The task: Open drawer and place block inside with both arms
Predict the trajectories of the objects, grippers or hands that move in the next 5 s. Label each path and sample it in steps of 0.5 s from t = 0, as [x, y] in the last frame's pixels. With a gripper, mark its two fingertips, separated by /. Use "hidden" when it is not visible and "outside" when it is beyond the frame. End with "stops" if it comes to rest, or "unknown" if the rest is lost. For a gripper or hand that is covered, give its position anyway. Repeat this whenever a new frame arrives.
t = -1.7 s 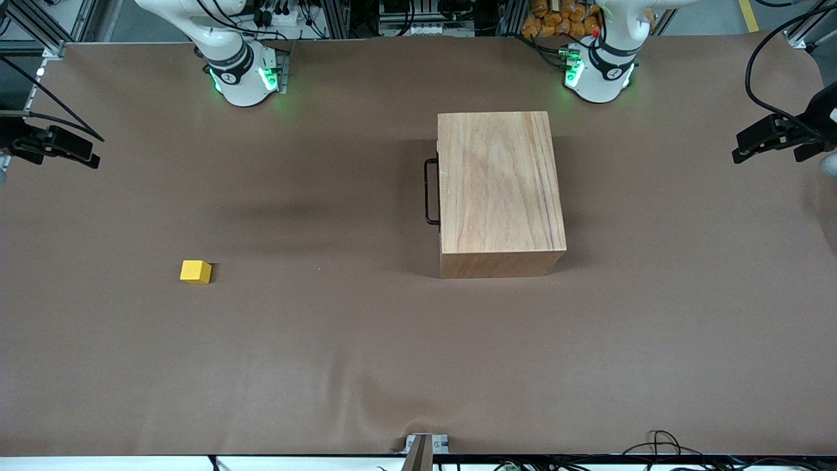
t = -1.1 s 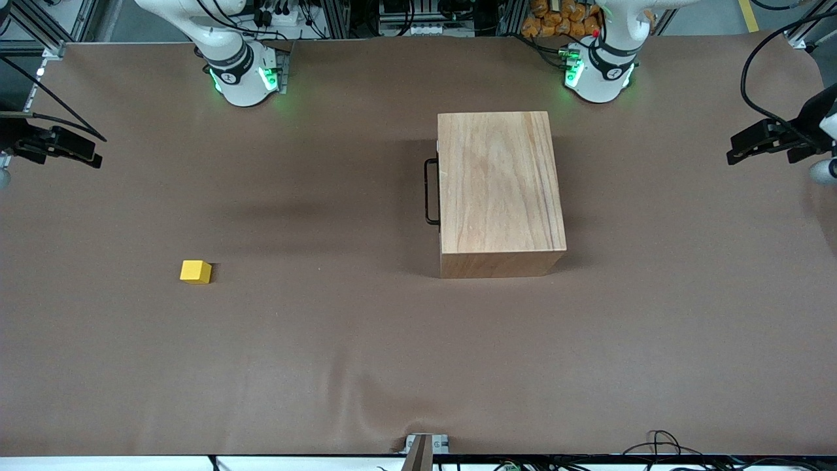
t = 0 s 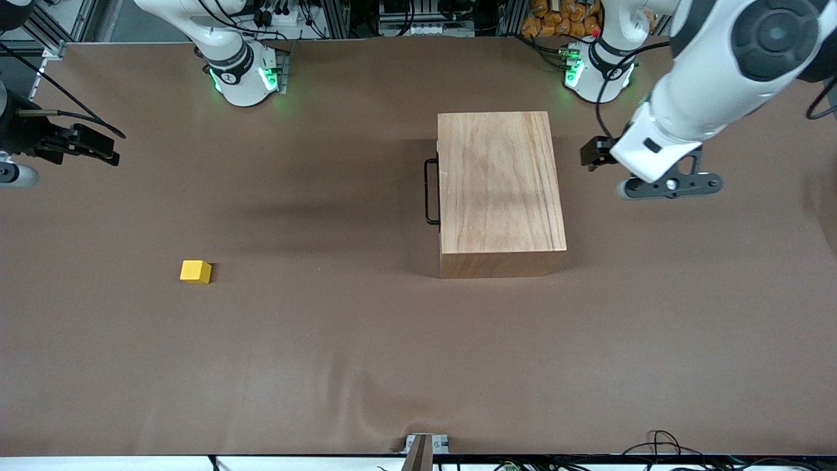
robot's left gripper: [592, 166]/[644, 163] [518, 168]/[567, 160] [458, 169]/[504, 162] [420, 175]/[463, 165] [389, 175]/[428, 165] [387, 187]/[425, 179] [390, 187]/[427, 183] [393, 190]/[429, 187] [395, 191]/[430, 188] [391, 192]/[426, 189] [379, 190]/[415, 189]
robot's right gripper: [64, 159]/[116, 160] [62, 159]/[113, 161] [63, 159]/[114, 160] [68, 158]/[118, 162] [71, 159]/[122, 162] [74, 160]/[124, 162] [77, 160]/[127, 163] [82, 164]/[132, 166] [83, 164]/[133, 166] [87, 164]/[136, 166] [90, 165]/[140, 166]

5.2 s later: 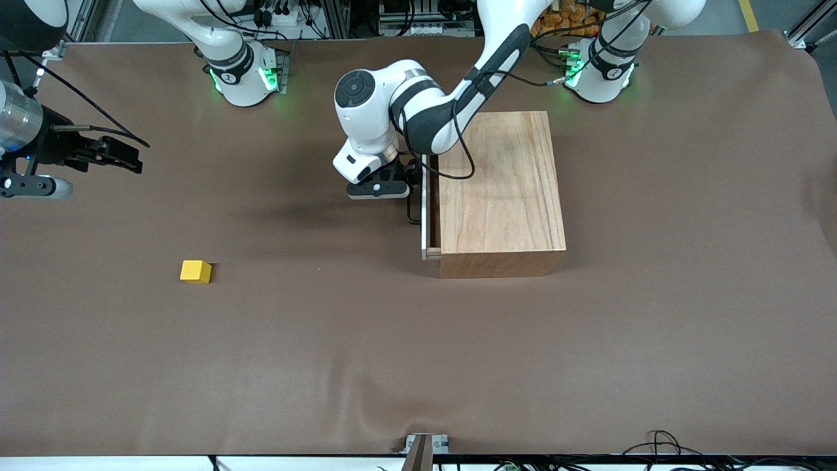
wooden drawer with black handle: [476, 191] [469, 191] [461, 191] [450, 191] [444, 191] [438, 191] stops
robot's left gripper: [374, 190]/[409, 188] [364, 187]/[400, 187] [358, 186]/[394, 186] [347, 183]/[383, 184] [334, 178]/[371, 181] [315, 165]/[352, 170] [309, 159]/[348, 164] [333, 150]/[377, 153] [392, 151]/[442, 153] [502, 166]/[557, 170] [616, 177]/[673, 186]
robot's right gripper: [89, 167]/[139, 168] [89, 173]/[139, 174] [92, 176]/[141, 177] [93, 175]/[142, 177] [96, 180]/[145, 181] [101, 183]/[149, 184] [101, 183]/[150, 184] [102, 184]/[150, 184] [106, 183]/[155, 183] [127, 212]/[172, 213] [137, 265]/[176, 269]

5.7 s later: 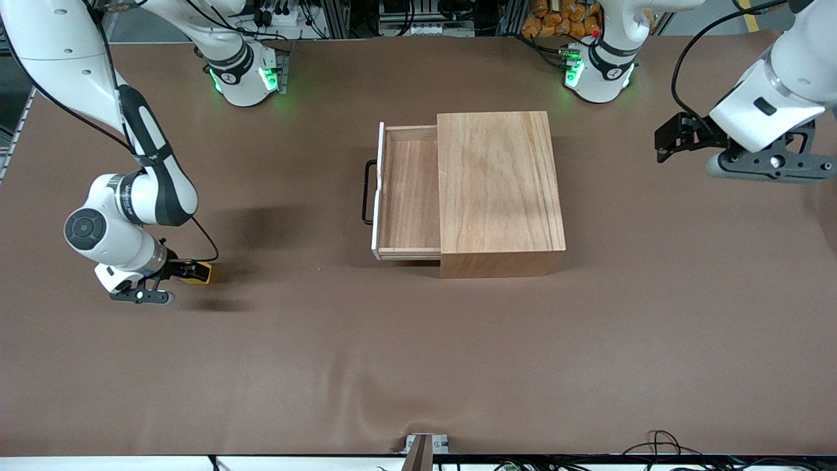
yellow block: [196, 272] [193, 269] [190, 266] [183, 259] [191, 253] [250, 237] [349, 202] [400, 188] [405, 197] stops
robot's left gripper: [661, 159]/[719, 164] [681, 155]/[737, 158] [690, 157]/[746, 159] [719, 171]/[777, 171] stops
robot's right gripper: [168, 276]/[202, 278] [184, 272]/[204, 273] [184, 270]/[204, 271] [170, 257]/[192, 258] [174, 252]/[197, 252] [234, 237]/[259, 238] [349, 199]/[375, 197] [386, 194]/[410, 191] [391, 200]/[417, 197] [371, 202]/[412, 200] [224, 223]/[268, 215]

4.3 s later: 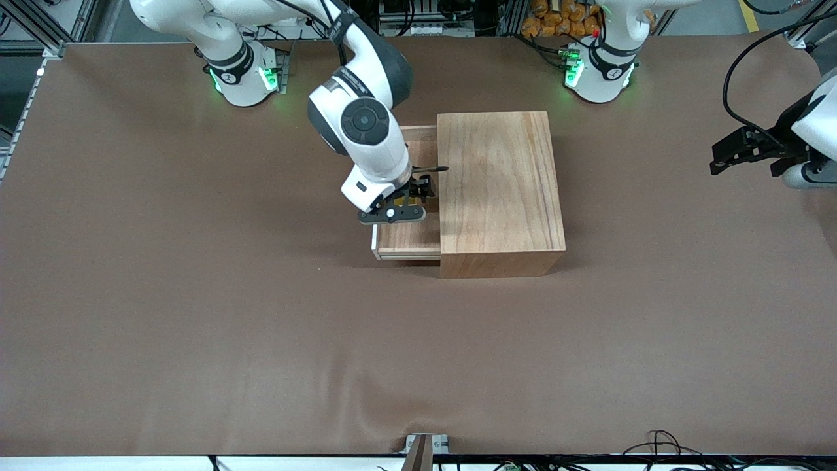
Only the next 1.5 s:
robot's right gripper: [383, 201]/[422, 198] [290, 218]/[334, 212] [126, 209]/[172, 203] [63, 162]/[116, 160]

